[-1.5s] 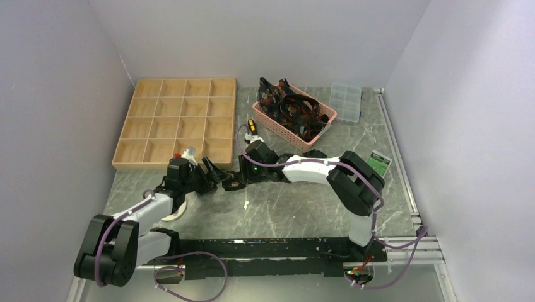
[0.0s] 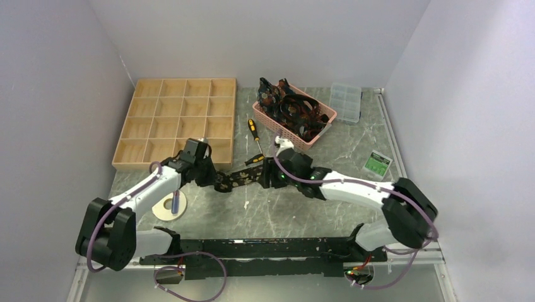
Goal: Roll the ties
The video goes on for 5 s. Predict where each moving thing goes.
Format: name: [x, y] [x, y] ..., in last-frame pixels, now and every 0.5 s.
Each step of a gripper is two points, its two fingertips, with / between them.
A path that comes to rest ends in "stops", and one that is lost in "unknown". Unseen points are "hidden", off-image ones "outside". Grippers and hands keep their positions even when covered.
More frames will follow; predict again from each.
black floral tie: [258, 173] [253, 174] [248, 175] stops
robot's left gripper: [218, 182]/[219, 181] [207, 185]/[209, 185] [212, 185]/[215, 186] [216, 184]/[237, 187] [205, 184]/[228, 178] [198, 195]/[210, 188] [199, 200]/[211, 193] [200, 199]/[213, 191] [213, 190]/[221, 186] [225, 195]/[225, 195] [221, 202]/[221, 202]
robot's right gripper: [259, 180]/[271, 178] [279, 190]/[292, 189] [284, 191]/[298, 190] [285, 192]/[298, 191] [270, 192]/[283, 189] [224, 178]/[233, 175] [220, 185]/[229, 181] [228, 181]/[236, 178] [231, 181]/[239, 178] [229, 179]/[240, 177] [231, 171]/[243, 169]

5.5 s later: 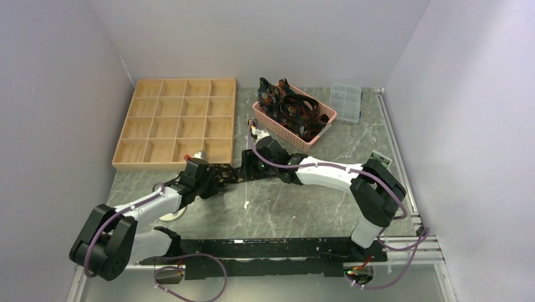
robot's left gripper: [221, 189]/[221, 189] [219, 185]/[219, 185] [217, 196]/[217, 196] [221, 187]/[221, 187] [223, 183]/[223, 183] [211, 185]/[213, 184] [199, 174]/[209, 164] [210, 174]/[219, 166] [206, 172]/[215, 164] [216, 194]/[216, 194] [223, 188]/[223, 188]
robot's right gripper: [239, 175]/[252, 172] [239, 173]/[252, 171] [236, 167]/[248, 165] [248, 173]/[261, 171] [251, 173]/[263, 171] [239, 170]/[251, 168] [223, 168]/[235, 165] [229, 176]/[240, 174] [230, 173]/[242, 171] [236, 165]/[249, 163] [263, 165]/[277, 165]

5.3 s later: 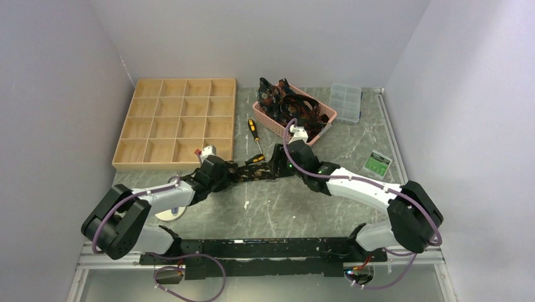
robot's left gripper: [228, 181]/[228, 181] [228, 179]/[228, 179] [209, 190]/[223, 184] [205, 182]/[217, 172] [212, 179]/[223, 170] [217, 175]/[226, 167] [210, 167]/[219, 160] [207, 185]/[215, 179] [206, 184]/[220, 172] [211, 177]/[224, 167] [221, 173]/[232, 166]
robot's right gripper: [269, 164]/[282, 163] [266, 166]/[280, 165] [234, 166]/[248, 164] [229, 169]/[242, 167] [238, 172]/[249, 171] [239, 172]/[250, 172] [236, 165]/[248, 164] [237, 164]/[248, 162] [229, 172]/[242, 168] [235, 175]/[248, 173] [236, 172]/[248, 172]

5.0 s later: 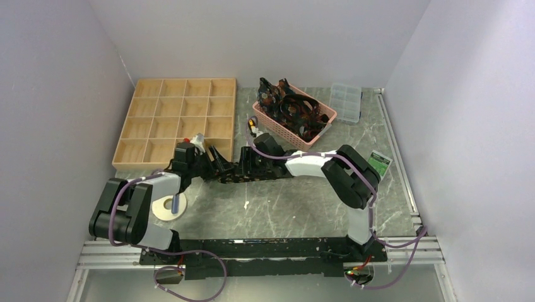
robot's left gripper: [222, 172]/[233, 166] [228, 170]/[232, 168] [225, 174]/[230, 173] [221, 174]/[227, 173] [228, 172]/[234, 173] [238, 175]/[243, 177] [241, 176]/[254, 179] [239, 172]/[257, 172] [214, 192]/[232, 187] [222, 182]/[236, 176] [228, 181]/[241, 176]
robot's right gripper: [236, 172]/[248, 172] [237, 172]/[249, 173] [254, 170]/[267, 170] [269, 177]/[282, 177] [285, 183]/[299, 184] [289, 186]/[303, 187] [291, 186]/[305, 187] [285, 186]/[300, 185] [251, 174]/[264, 172] [244, 176]/[256, 174] [250, 174]/[261, 173]

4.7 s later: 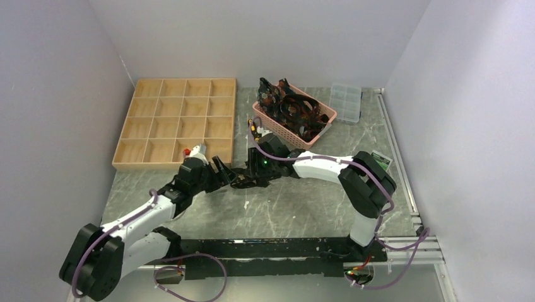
black floral tie: [254, 176] [254, 176] [254, 176] [253, 176] [248, 177] [240, 179] [240, 179] [243, 180] stops
robot's left gripper: [223, 181]/[237, 175] [232, 181]/[246, 176] [238, 178]/[250, 173] [244, 176]/[246, 175] [236, 173]/[238, 173] [223, 177]/[226, 177] [227, 177]/[229, 178] [235, 176]/[238, 177] [242, 176]/[253, 180] [239, 173]/[256, 175] [211, 185]/[230, 177]
robot's right gripper: [247, 173]/[258, 172] [250, 175]/[261, 174] [251, 175]/[262, 174] [252, 175]/[262, 174] [258, 166]/[272, 166] [281, 179]/[296, 179] [290, 182]/[305, 182] [293, 184]/[308, 185] [294, 185]/[309, 186] [289, 188]/[305, 189] [257, 165]/[271, 166]

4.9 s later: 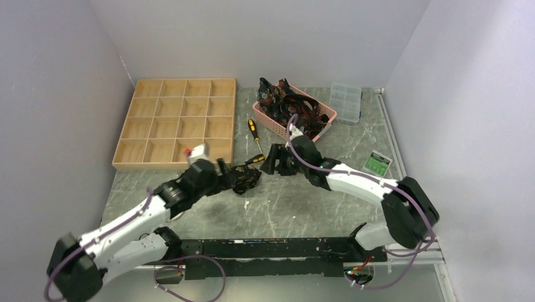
black floral tie: [246, 179] [246, 179] [246, 179] [247, 179] [247, 179] [249, 179] [248, 179] [238, 180] [224, 181] stops
robot's left gripper: [214, 185]/[234, 178] [225, 177]/[237, 168] [227, 182]/[239, 173] [233, 184]/[243, 175] [237, 182]/[246, 174] [243, 181]/[249, 177] [232, 183]/[243, 177] [208, 187]/[222, 179] [198, 197]/[213, 188] [202, 200]/[211, 194] [221, 207]/[221, 207]
robot's right gripper: [260, 168]/[275, 168] [251, 171]/[265, 171] [248, 170]/[261, 169] [247, 176]/[261, 175] [250, 176]/[262, 176] [250, 176]/[262, 176] [253, 176]/[267, 176] [242, 177]/[254, 180] [227, 176]/[238, 180] [230, 173]/[245, 176] [258, 167]/[273, 169]

